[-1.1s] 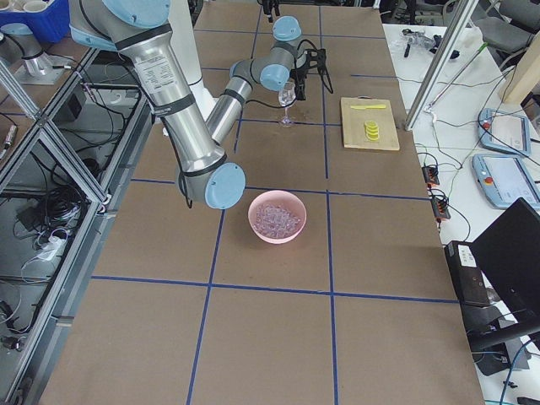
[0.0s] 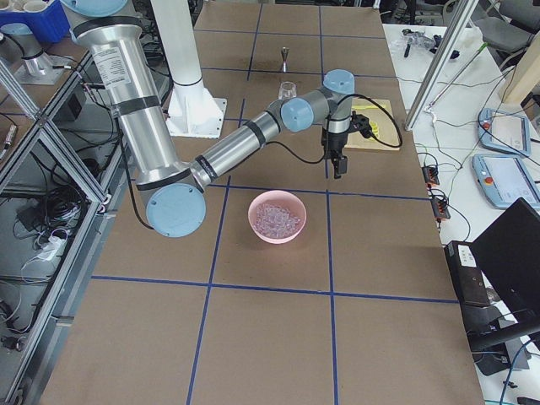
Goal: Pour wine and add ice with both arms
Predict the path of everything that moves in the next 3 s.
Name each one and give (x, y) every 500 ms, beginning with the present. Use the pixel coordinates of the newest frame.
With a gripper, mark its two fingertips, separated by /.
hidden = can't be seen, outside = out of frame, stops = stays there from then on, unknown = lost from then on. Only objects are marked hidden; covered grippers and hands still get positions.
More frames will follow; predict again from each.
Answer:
robot's right gripper: (327, 175)/(338, 194) (324, 226)/(334, 252) (320, 246)/(327, 275) (308, 261)/(312, 292) (310, 261)/(312, 291) (313, 258)/(314, 288) (313, 257)/(314, 288)

